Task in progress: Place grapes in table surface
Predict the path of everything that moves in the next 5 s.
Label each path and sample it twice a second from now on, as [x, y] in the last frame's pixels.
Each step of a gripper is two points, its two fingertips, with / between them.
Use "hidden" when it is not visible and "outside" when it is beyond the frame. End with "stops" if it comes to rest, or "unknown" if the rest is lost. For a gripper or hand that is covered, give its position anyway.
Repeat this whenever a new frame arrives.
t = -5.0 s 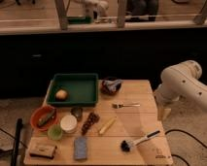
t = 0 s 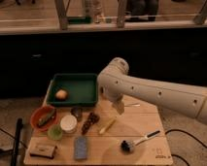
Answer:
robot's right gripper: [120, 115]/[104, 98] [115, 115]/[98, 99] [109, 116]/[92, 101] [108, 116]/[89, 102] [105, 118]/[86, 106] [104, 121]/[86, 109] [105, 121]/[86, 109] [104, 123]/[86, 112] [104, 124]/[88, 111] [102, 125]/[88, 111] [101, 127]/[89, 111]

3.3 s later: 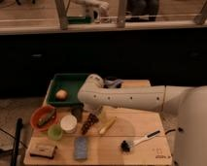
bunch of dark red grapes: [90, 123] [90, 123] [90, 123] [90, 123] [90, 123] [89, 123] [91, 123] [93, 118] [95, 115] [98, 113] [101, 112]
robot's right gripper: [104, 123]/[86, 111] [104, 123]/[87, 111] [103, 125]/[88, 110] [101, 126]/[88, 111] [101, 128]/[89, 112] [96, 125]/[92, 118] [95, 122]/[95, 121] [97, 117]/[96, 116] [97, 111]/[96, 110] [95, 104]/[94, 103] [93, 99]/[92, 98]

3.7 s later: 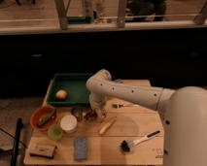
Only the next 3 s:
bunch of dark red grapes: [93, 115] [96, 114] [99, 113] [102, 112] [105, 110] [108, 109] [111, 108]
robot's right gripper: [97, 115]/[96, 114] [96, 107]/[95, 106] [94, 101]/[93, 100] [95, 99]/[94, 98] [102, 103]/[101, 102] [109, 106]/[108, 105] [115, 110]/[114, 109]

